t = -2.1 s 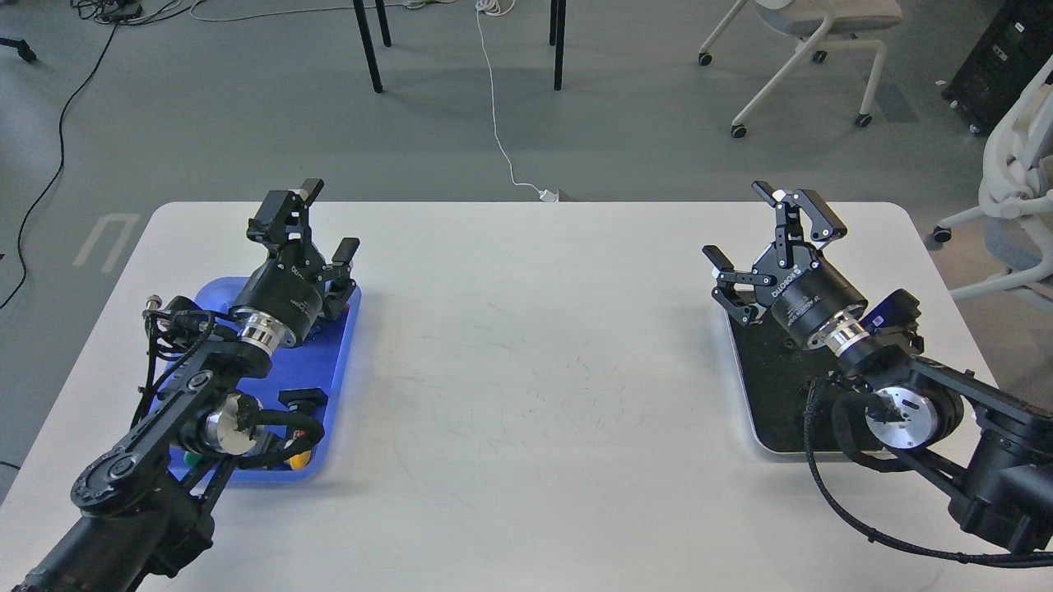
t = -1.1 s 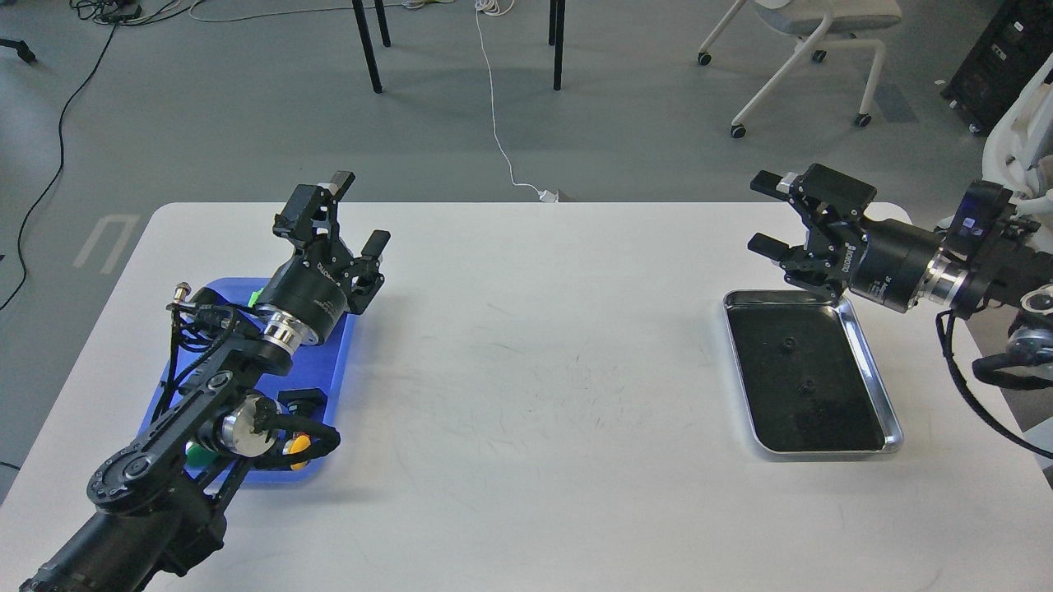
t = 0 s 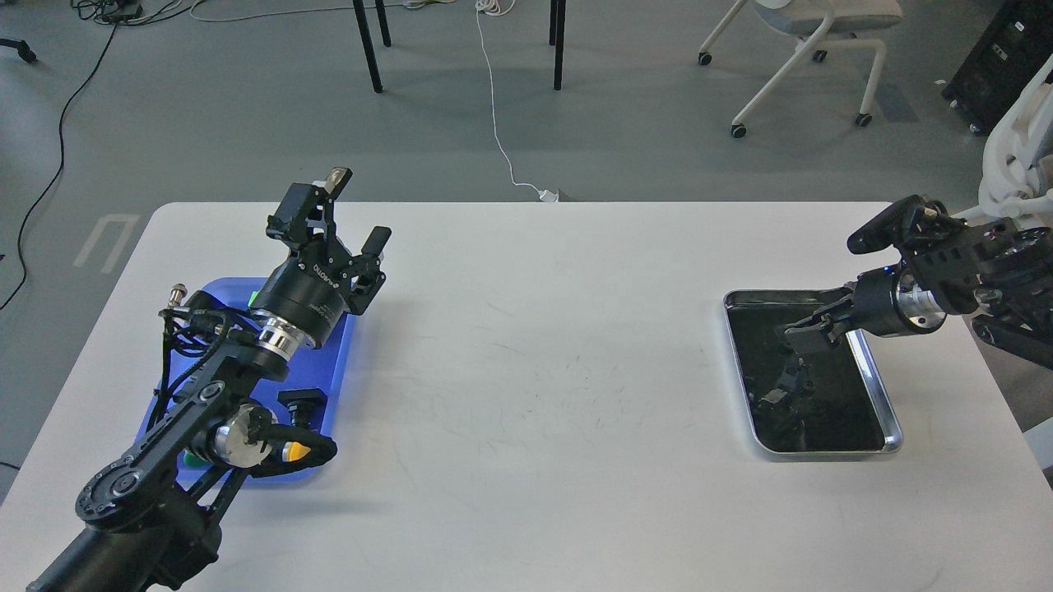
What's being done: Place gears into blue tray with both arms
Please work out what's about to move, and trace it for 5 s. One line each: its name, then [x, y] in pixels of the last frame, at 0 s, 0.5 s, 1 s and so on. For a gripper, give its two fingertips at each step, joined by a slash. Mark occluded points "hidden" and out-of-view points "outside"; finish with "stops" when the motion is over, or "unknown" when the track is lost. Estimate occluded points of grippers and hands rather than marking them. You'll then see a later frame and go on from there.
small black gear: [790, 344] [790, 344] [790, 344] [791, 343] [793, 342] [718, 304] [578, 330] [536, 372] [542, 395] stops
robot's left gripper: [341, 172]/[382, 225] [338, 175]/[379, 228] [337, 175]/[378, 228] [337, 175]/[378, 229] [338, 174]/[379, 228] [336, 173]/[377, 227] [316, 164]/[357, 219] [316, 166]/[357, 220] [317, 171]/[358, 225] stops
robot's right gripper: [780, 336]/[812, 311] [782, 348]/[812, 325] [787, 348]/[806, 333] [791, 348]/[800, 342] [789, 341]/[797, 336] [718, 285]/[725, 278] [553, 345]/[559, 336] [544, 383]/[548, 372] [548, 405]/[553, 393] [543, 420]/[559, 377] [504, 305]/[546, 279]

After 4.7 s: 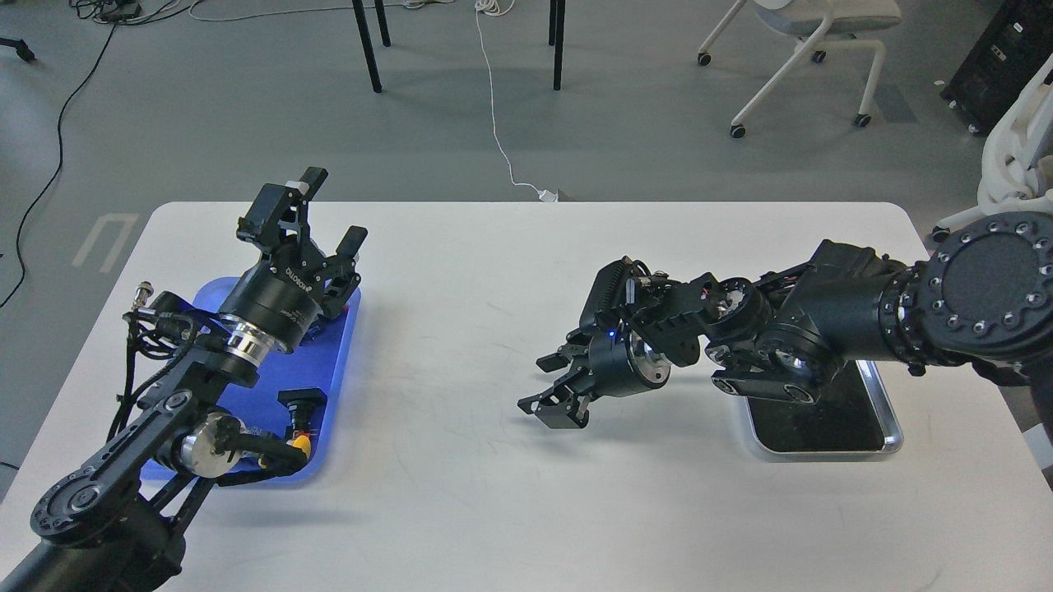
small black gear: [541, 401] [541, 401] [541, 401] [541, 401] [541, 401] [541, 401] [541, 401] [543, 403] [539, 380] hidden hidden
robot's left gripper: [318, 174]/[359, 227] [327, 177]/[367, 231] [363, 181]/[394, 234] [533, 229]/[514, 251] [595, 408]/[573, 345] [553, 416]/[537, 364] [548, 428]/[535, 388] [551, 418]/[546, 404] [558, 408]/[556, 402] [417, 299]/[414, 292] [248, 351]/[241, 345]
robot's right gripper: [520, 413]/[544, 359] [576, 177]/[605, 209] [769, 163]/[726, 222] [842, 226]/[791, 282] [865, 242]/[814, 298] [864, 244]/[814, 300] [864, 244]/[815, 300] [862, 247]/[813, 303] [862, 250]/[814, 306] stops

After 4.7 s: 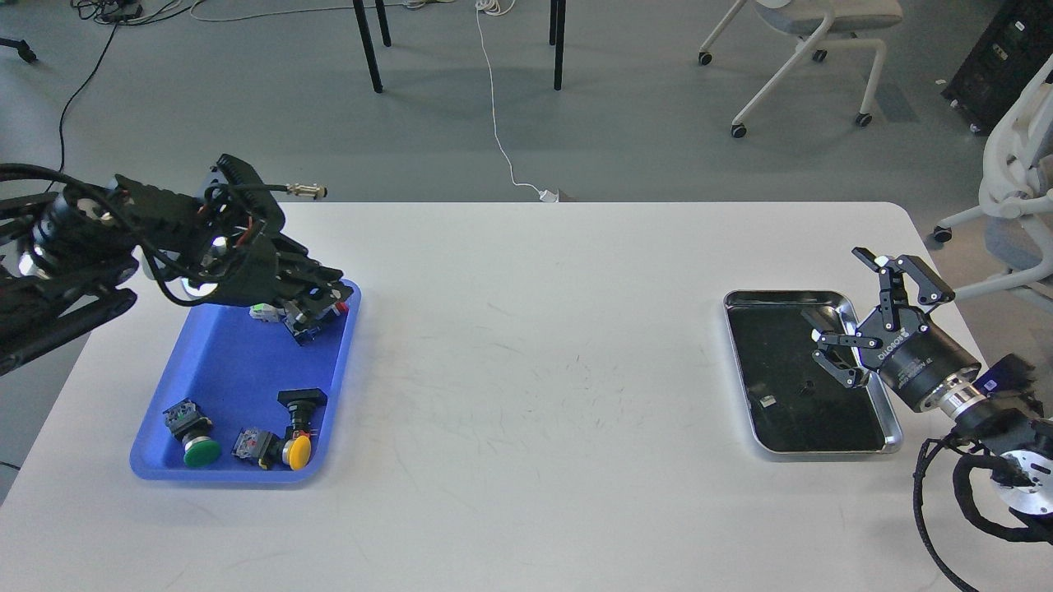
robot's left gripper: [308, 300]/[303, 293] [252, 358]/[244, 351] [258, 354]/[246, 346] [263, 365]/[223, 339] [330, 227]/[286, 221] [361, 101]/[379, 157] [345, 208]/[385, 259] [345, 216]/[386, 266] [344, 229]/[384, 279] stops
robot's right gripper: [855, 251]/[807, 307] [853, 252]/[805, 308] [852, 253]/[805, 310] [852, 254]/[805, 311] [852, 253]/[805, 309] [854, 243]/[805, 299] [848, 219]/[797, 277] [838, 183]/[808, 248] [835, 348]/[884, 337] [805, 383]/[849, 352] [800, 392]/[829, 368]

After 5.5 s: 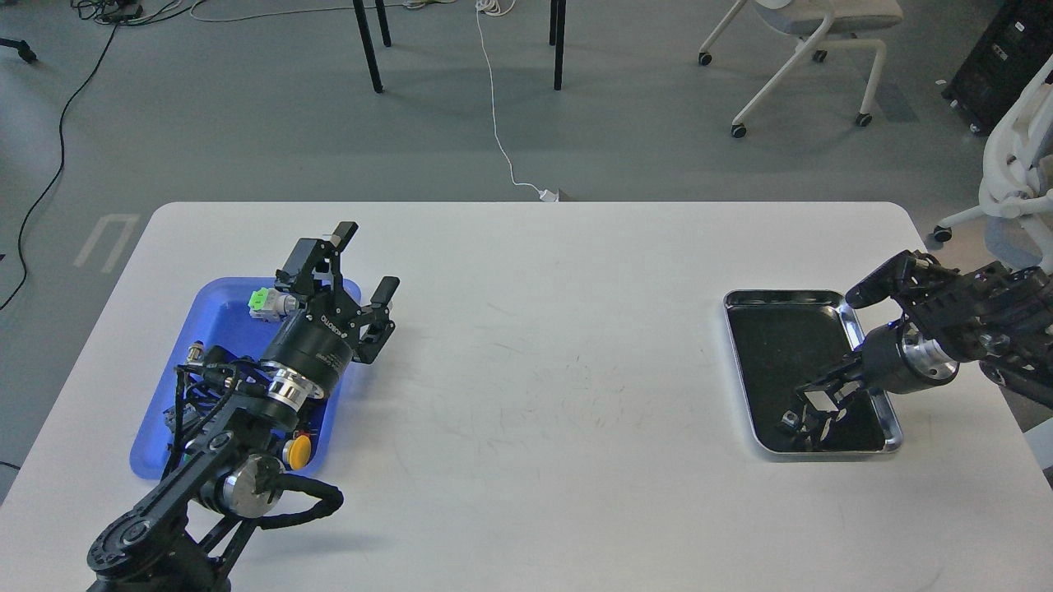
small black gear: [808, 385] [792, 369] [746, 340] [596, 352] [530, 393] [523, 408] [513, 411] stops
robot's left gripper: [349, 227]/[391, 277] [352, 227]/[394, 277] [351, 227]/[393, 277] [350, 227]/[392, 276] [350, 229]/[392, 279] [351, 234]/[393, 284] [350, 237]/[393, 286] [345, 235]/[387, 284] [327, 204]/[366, 253] [507, 288]/[479, 293] [550, 390]/[526, 333]
robot's right gripper: [804, 396]/[824, 380] [802, 392]/[808, 387] [723, 325]/[729, 319] [591, 361]/[596, 354] [529, 400]/[534, 392] [523, 418]/[528, 409] [513, 430]/[537, 389] [563, 318]/[603, 302] [722, 199]/[700, 255] [830, 220]/[775, 275] [862, 246]/[809, 299]

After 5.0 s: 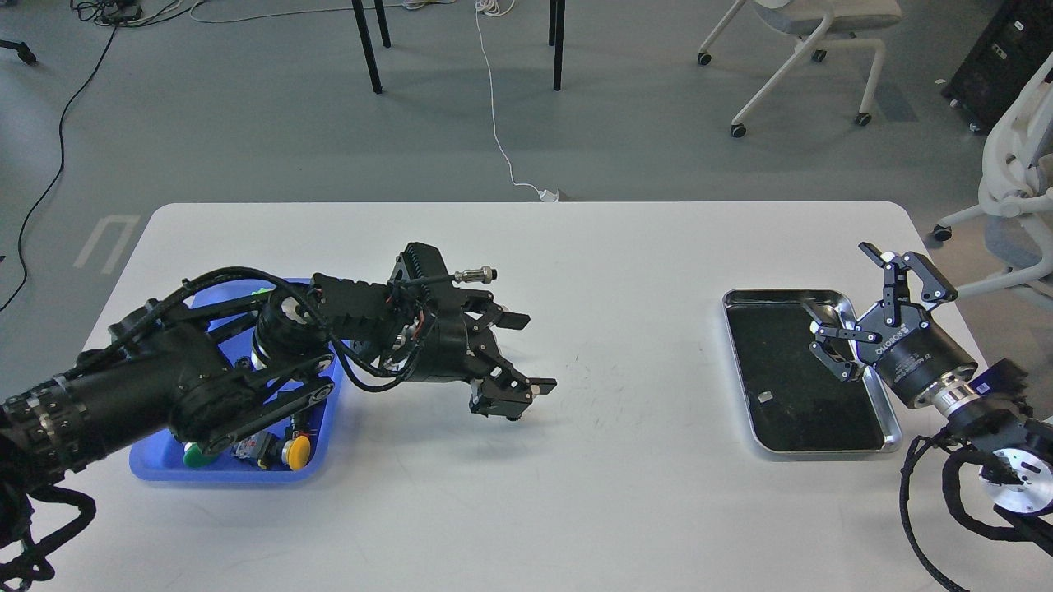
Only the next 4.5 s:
small black gear: [513, 411] [513, 411] [513, 411] [517, 411] [450, 382] [360, 374] [286, 367] stops
robot's left gripper: [549, 393]/[525, 336] [529, 432]/[513, 384] [519, 424]/[514, 408] [527, 416]/[525, 408] [353, 317]/[348, 308] [290, 373]/[283, 363] [298, 375]/[286, 360] [294, 360]/[259, 320] [375, 165]/[349, 185] [317, 200]/[356, 249]
robot's right gripper: [863, 246]/[809, 299] [863, 247]/[811, 301] [862, 248]/[809, 303] [861, 250]/[809, 304] [855, 251]/[804, 305] [856, 253]/[805, 307] [856, 255]/[805, 309] [853, 257]/[802, 311] [843, 250]/[792, 304] [821, 232]/[770, 284]

